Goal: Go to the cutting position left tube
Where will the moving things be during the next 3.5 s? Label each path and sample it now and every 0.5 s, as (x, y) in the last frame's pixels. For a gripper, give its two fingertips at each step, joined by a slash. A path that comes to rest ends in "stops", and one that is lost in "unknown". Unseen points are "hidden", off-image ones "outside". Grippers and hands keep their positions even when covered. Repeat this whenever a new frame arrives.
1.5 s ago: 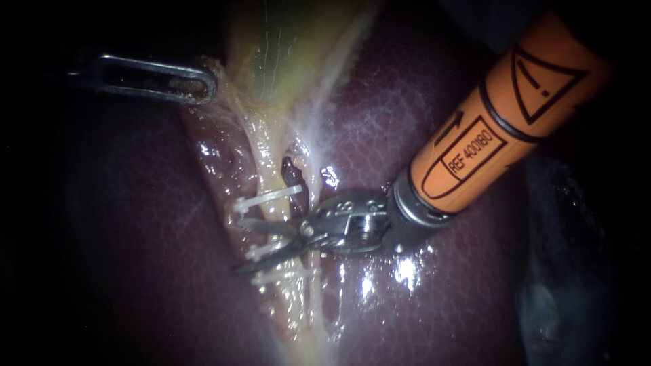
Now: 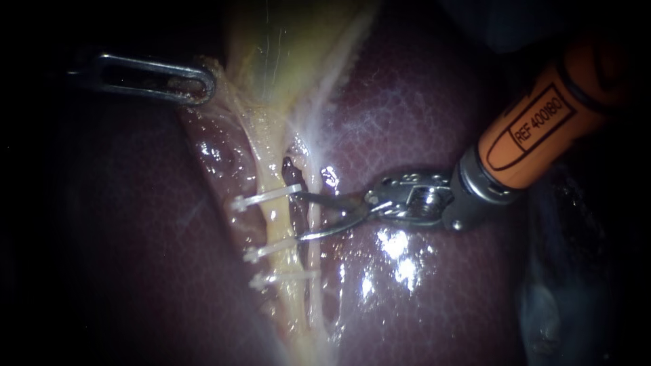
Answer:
yellowish tube with white clips: (281, 238) (274, 238) (267, 238) (258, 237) (252, 236) (259, 237) stops
right gripper: (293, 240)/(298, 192) (276, 245)/(286, 205) (259, 251)/(273, 219) (238, 251)/(259, 226) (224, 247)/(251, 225) (229, 246)/(257, 222) (231, 241)/(260, 217) (221, 252)/(253, 224)

